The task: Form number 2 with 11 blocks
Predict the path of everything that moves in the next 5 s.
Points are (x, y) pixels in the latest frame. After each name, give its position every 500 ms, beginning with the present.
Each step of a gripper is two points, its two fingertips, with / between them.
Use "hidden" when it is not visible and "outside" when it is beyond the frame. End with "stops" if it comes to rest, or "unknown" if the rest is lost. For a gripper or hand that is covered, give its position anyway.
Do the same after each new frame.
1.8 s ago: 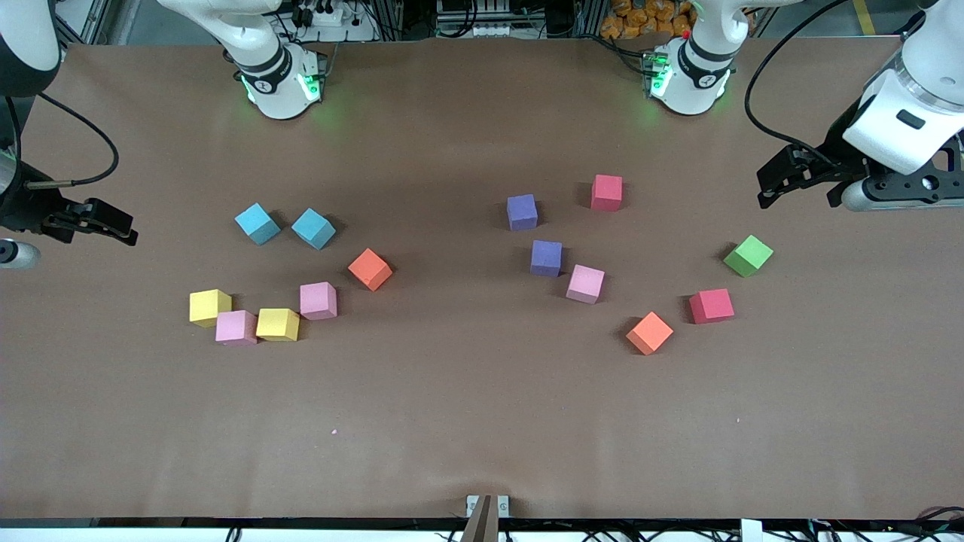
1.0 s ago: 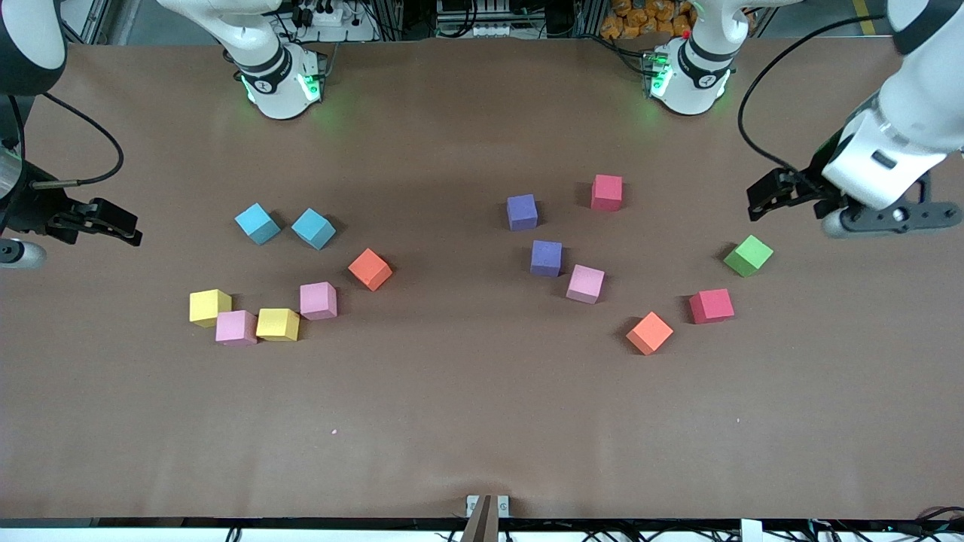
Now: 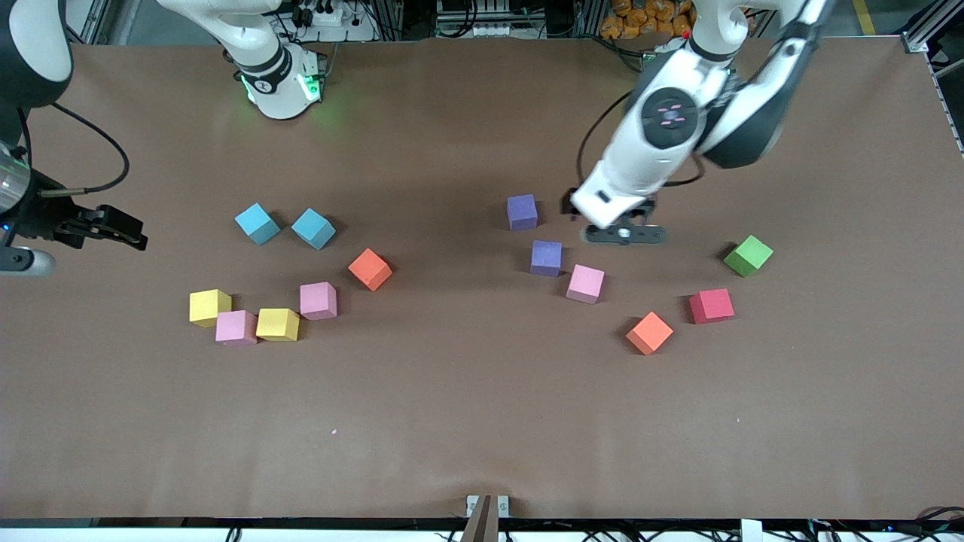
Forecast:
yellow cube: (277, 324) (277, 324) (277, 324) (277, 324) (277, 324) (277, 324) (277, 324) (278, 325) (277, 328) (257, 326) (235, 311)
robot's left gripper: (577, 218)/(624, 219) (518, 233)/(559, 230) (503, 229)/(539, 215) (506, 223)/(541, 208) (505, 219)/(539, 205) (504, 216)/(538, 203) (496, 210)/(530, 197) (499, 213)/(533, 203) (502, 217)/(537, 209) (508, 219)/(530, 214) (497, 218)/(519, 211)
robot's right gripper: (85, 243)/(143, 245) (125, 258)/(177, 258) (174, 281)/(222, 279) (219, 304)/(261, 301) (244, 326)/(282, 323) (252, 325)/(291, 322) (264, 324)/(301, 321) (268, 328)/(298, 326) (269, 331)/(294, 329) (250, 328)/(276, 325) (223, 317)/(251, 311)

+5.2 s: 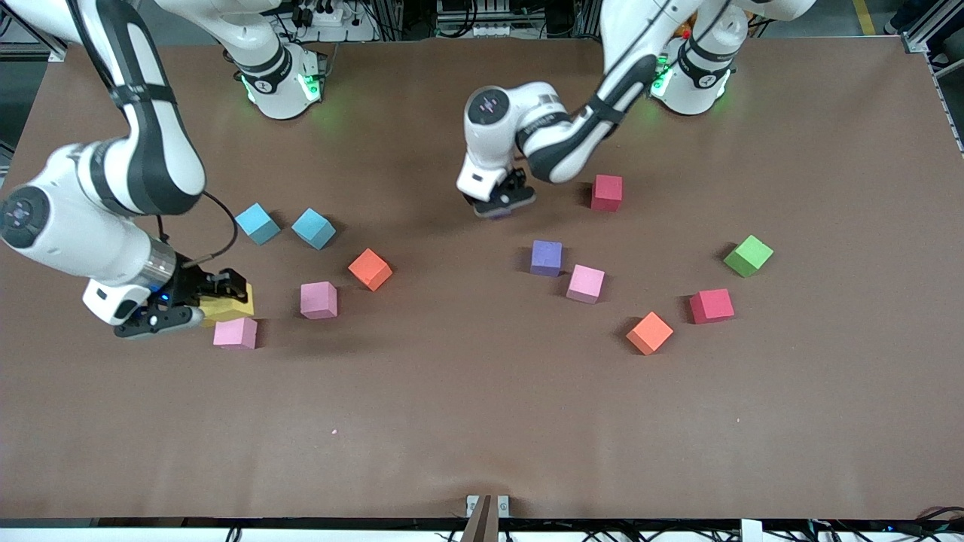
purple cube: hidden (452, 137) (444, 140) (451, 157) (458, 165) (459, 167) hidden hidden hidden (459, 167) (459, 167)
yellow cube: (227, 303) (204, 274) (196, 248) (201, 244) (203, 244) (205, 244) (221, 244) (261, 228) (305, 210) (348, 192) (379, 179)
robot's left gripper: (483, 206)/(505, 199) (444, 148)/(466, 145) (433, 134)/(454, 134) (440, 159)/(461, 157) (449, 170)/(470, 169) (440, 167)/(475, 167) (451, 181)/(490, 174) (502, 238)/(542, 234) (512, 255)/(552, 259) (522, 256)/(561, 261) (527, 261)/(567, 265)
robot's right gripper: (216, 305)/(244, 298) (192, 277)/(222, 270) (186, 249)/(215, 242) (193, 248)/(222, 241) (195, 247)/(224, 240) (196, 247)/(224, 240) (210, 247)/(238, 237) (226, 242)/(249, 223) (266, 241)/(286, 220) (335, 204)/(349, 183) (379, 188)/(383, 167)

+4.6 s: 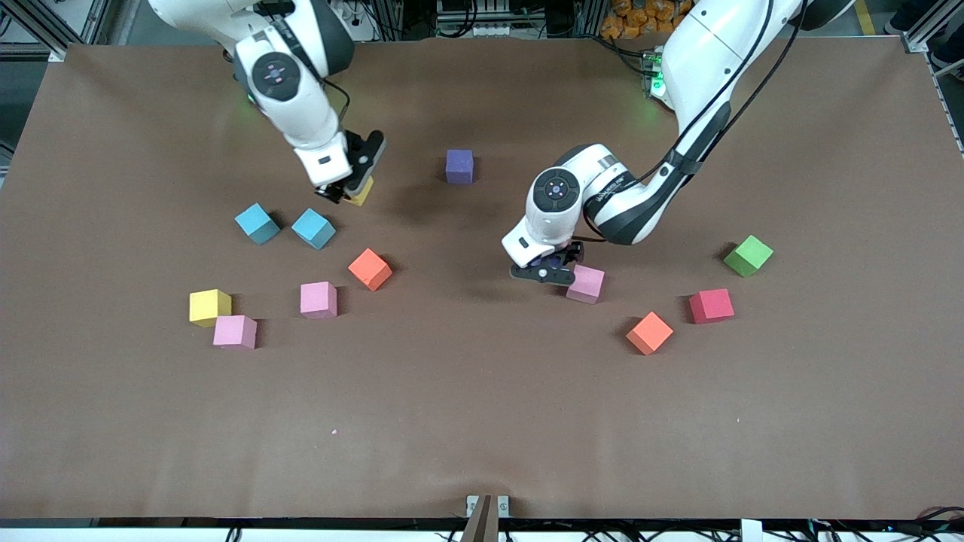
yellow cube: (357, 188) (384, 176) (411, 166) (422, 164) (425, 164) (429, 164) stops
purple cube: hidden hidden hidden hidden hidden hidden hidden (535, 239) (532, 235) (527, 223) (521, 210)
robot's left gripper: (523, 256)/(562, 261) (526, 261)/(566, 265) (525, 256)/(564, 260) (524, 258)/(562, 263) (529, 262)/(557, 265) (534, 269)/(559, 268) (532, 271)/(555, 261) (532, 258)/(549, 241) (533, 245)/(546, 226) (531, 236)/(541, 215) (525, 223)/(530, 201)
robot's right gripper: (346, 197)/(358, 176) (387, 184)/(391, 164) (411, 178)/(411, 159) (421, 176)/(422, 157) (424, 177)/(427, 158) (427, 177)/(430, 158) (435, 175)/(438, 156) (435, 176)/(438, 157) (436, 179)/(439, 154) (431, 177)/(436, 146) (393, 173)/(403, 139)

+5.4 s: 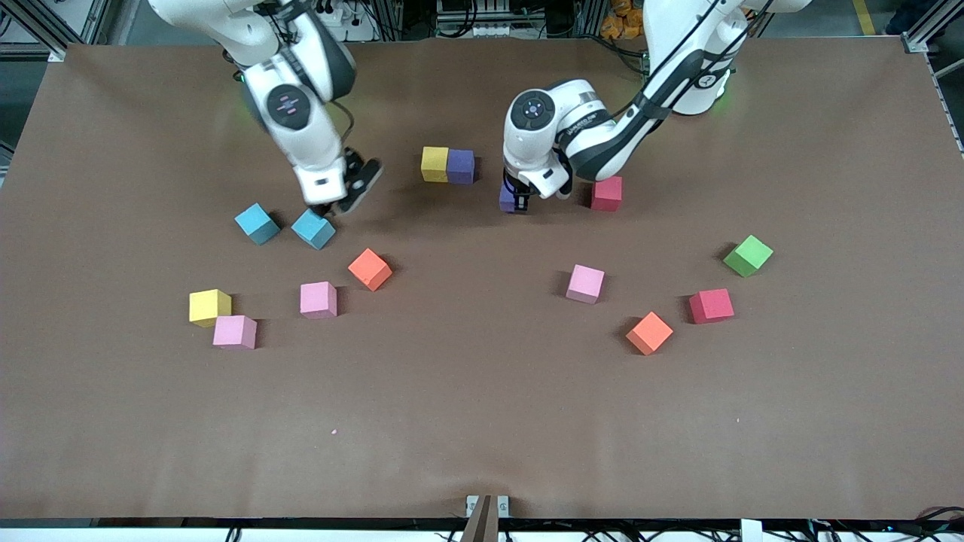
purple cube: (514, 196) (500, 180) (495, 173) (494, 172) (492, 170) stops
robot's left gripper: (519, 208)/(520, 186) (504, 191)/(505, 170) (501, 185)/(503, 163) (501, 183)/(502, 162) (497, 181)/(498, 161) (493, 179)/(494, 158) (490, 177)/(490, 156) (489, 179)/(489, 158) (490, 181)/(490, 160) (492, 185)/(492, 152) (497, 183)/(497, 150)
robot's right gripper: (330, 212)/(354, 182) (244, 251)/(281, 228) (192, 307)/(236, 296) (222, 342)/(261, 338) (221, 344)/(260, 340) (223, 328)/(261, 324) (219, 333)/(257, 329) (223, 334)/(258, 330) (229, 335)/(257, 332) (233, 341)/(257, 338) (238, 337)/(262, 333)

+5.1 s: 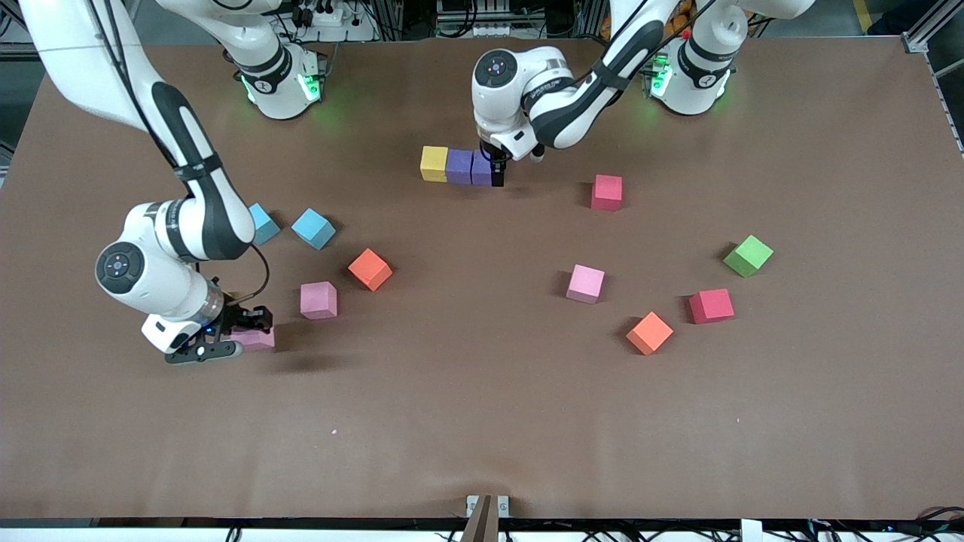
pink cube: (253, 333) (285, 315) (306, 304) hidden hidden (486, 216) (488, 204) (488, 194) stops
robot's left gripper: (498, 182)/(498, 149) (520, 203)/(518, 168) (555, 250)/(556, 213) (561, 285)/(570, 248) (577, 307)/(586, 270) (580, 304)/(590, 267) (586, 302)/(596, 265) (588, 302)/(595, 265) (584, 305)/(587, 267) (582, 299)/(584, 275) (569, 299)/(578, 277)
robot's right gripper: (241, 334)/(266, 330) (276, 319)/(301, 317) (328, 293)/(354, 291) (415, 252)/(440, 251) (473, 226)/(496, 225) (471, 215)/(494, 215) (476, 202)/(499, 202) (479, 191)/(501, 191) stops

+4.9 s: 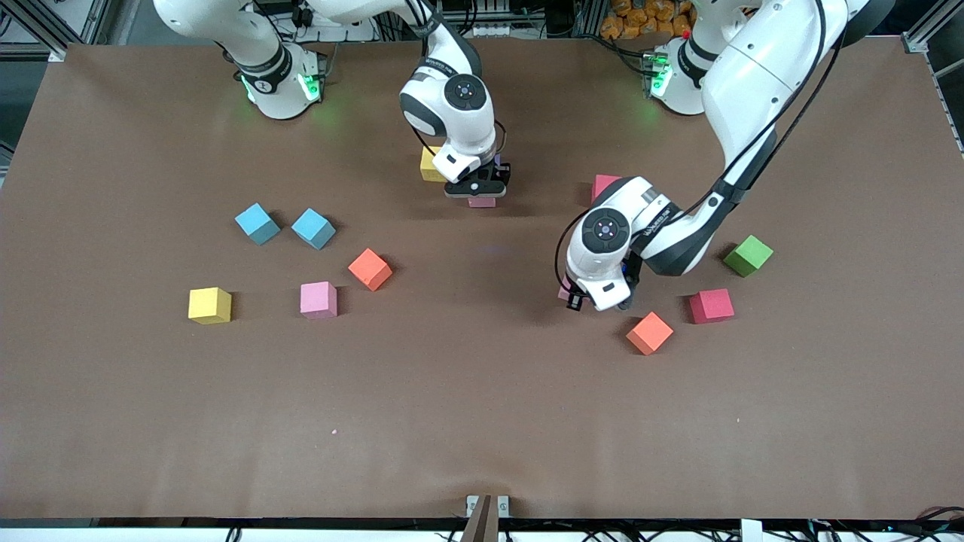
pink cube: (575, 285) (560, 280) (554, 282) hidden hidden hidden (485, 233) (486, 233) (484, 229) (480, 226) (479, 222)
robot's left gripper: (573, 300)/(579, 277) (554, 293)/(569, 274) (542, 287)/(561, 275) (536, 283)/(558, 275) (520, 271)/(544, 266) (504, 258)/(527, 255) (475, 236)/(498, 237) (475, 236)/(497, 236) (472, 232)/(493, 232) (470, 229)/(492, 230) (467, 224)/(489, 224)
robot's right gripper: (471, 191)/(493, 190) (472, 191)/(494, 191) (472, 193)/(494, 192) (465, 191)/(501, 190) (457, 184)/(495, 185) (398, 204)/(440, 201) (295, 259)/(338, 246) (290, 290)/(328, 273) (296, 290)/(334, 281) (291, 302)/(330, 296) (299, 301)/(336, 298)

